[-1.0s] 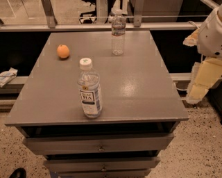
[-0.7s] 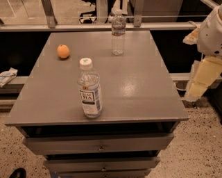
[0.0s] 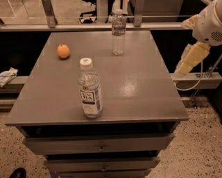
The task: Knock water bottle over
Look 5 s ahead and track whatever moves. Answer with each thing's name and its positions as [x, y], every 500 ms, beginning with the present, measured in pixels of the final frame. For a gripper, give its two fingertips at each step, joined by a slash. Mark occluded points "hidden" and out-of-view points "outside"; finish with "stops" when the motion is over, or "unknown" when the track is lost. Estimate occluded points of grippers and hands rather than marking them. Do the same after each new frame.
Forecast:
clear water bottle with red-edged label: [118, 34] [118, 34] [118, 34] [118, 34] [118, 34] [118, 34] [118, 34] [116, 34] [119, 33] [127, 32] [134, 46]
robot gripper with yellow fingers: [177, 75]/[181, 25] [161, 62]/[171, 17] [155, 60]/[166, 18] [134, 51]/[148, 16] [114, 42]/[131, 14] [110, 40]/[126, 17] [106, 38]/[120, 19] [107, 36]/[114, 25] [111, 33]/[115, 26] [120, 35]/[122, 27] [128, 51]/[125, 42]

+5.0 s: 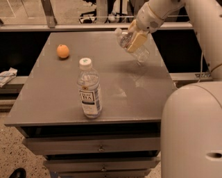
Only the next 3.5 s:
clear water bottle with red-edged label: [134, 46] [128, 50] [123, 54] [119, 57] [117, 59] stops
robot gripper with yellow fingers: [128, 51]/[125, 42] [124, 57]/[120, 47] [119, 62]/[116, 52] [117, 68]/[111, 54] [118, 77]/[105, 50] [122, 77]/[105, 47] [129, 70]/[116, 36] [137, 58]/[134, 23]

